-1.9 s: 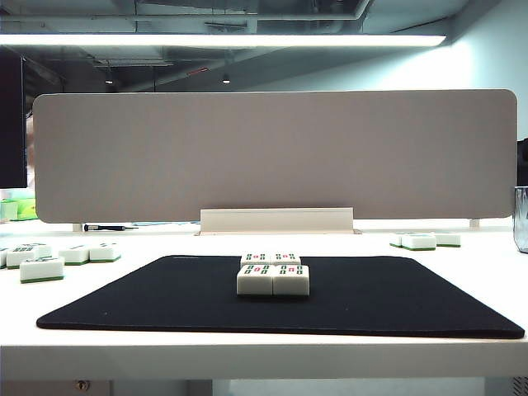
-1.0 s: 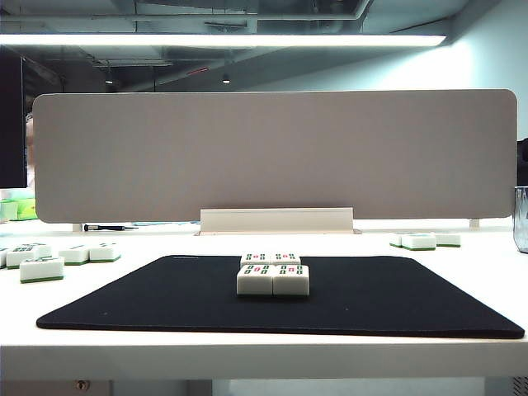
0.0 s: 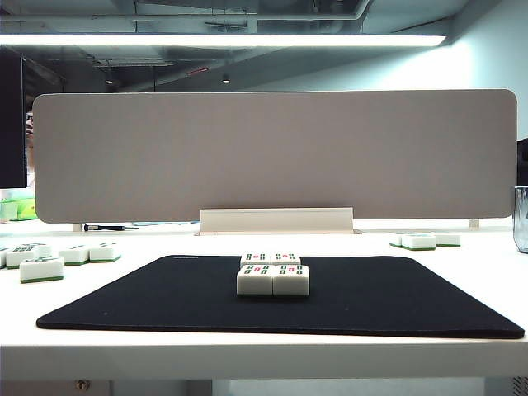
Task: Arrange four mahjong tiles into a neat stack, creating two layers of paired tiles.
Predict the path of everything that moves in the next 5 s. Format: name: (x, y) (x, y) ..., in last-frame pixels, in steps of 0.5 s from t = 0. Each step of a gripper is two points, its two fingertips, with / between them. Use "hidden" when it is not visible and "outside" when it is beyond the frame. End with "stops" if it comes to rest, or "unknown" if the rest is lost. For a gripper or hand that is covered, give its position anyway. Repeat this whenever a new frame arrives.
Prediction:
robot's left gripper: outside outside outside outside outside outside outside (24, 20)/(25, 19) (112, 95)/(112, 94) (199, 130)/(200, 130) (231, 143)/(231, 143)

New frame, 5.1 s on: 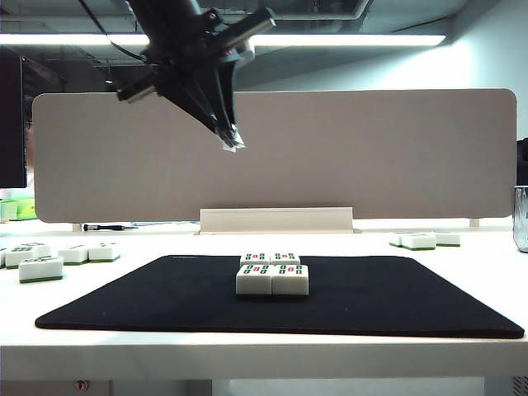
white and green mahjong tile: (255, 280) (255, 280) (255, 280) (255, 280) (252, 280) (247, 276) (256, 250) (254, 238) (255, 235) (254, 243) (251, 243)
white and green mahjong tile: (290, 280) (290, 280) (290, 280) (290, 280) (288, 280) (282, 276) (291, 247) (286, 234) (284, 230) (283, 238) (280, 239)
robot's left gripper: (236, 147)/(236, 146) (236, 190)/(238, 189) (229, 196)/(289, 177) (239, 255)/(316, 246) (234, 285)/(309, 281) (238, 283)/(295, 282) (251, 250)/(306, 243) (237, 241)/(286, 232) (249, 242)/(295, 231) (248, 245)/(295, 236) (245, 246)/(292, 236)

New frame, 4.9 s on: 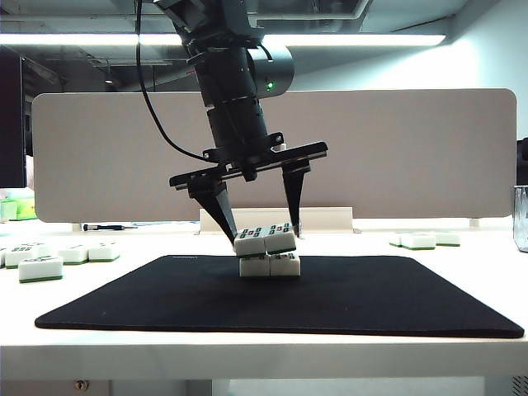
robot's left gripper: (244, 246)/(292, 236) (249, 245)/(295, 235) (247, 248)/(297, 238) (251, 245)/(300, 235) (241, 250)/(292, 241) (241, 250)/(296, 239) (245, 210)/(298, 200) (329, 196)/(330, 196) (314, 233)/(315, 233) (302, 237)/(302, 237) (292, 188)/(293, 188)

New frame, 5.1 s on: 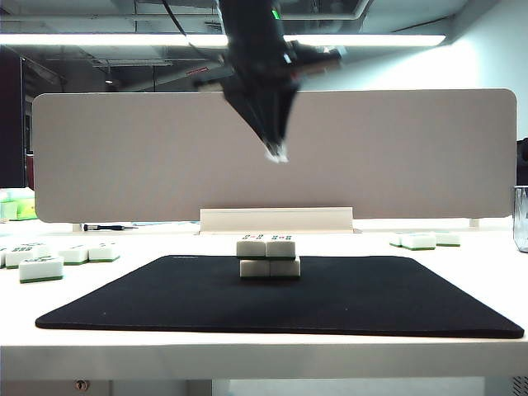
robot's left gripper: (277, 157)/(277, 157) (210, 110)/(211, 110) (204, 83)/(204, 83) (197, 58)/(197, 58) (193, 11)/(194, 11) outside outside outside outside stops

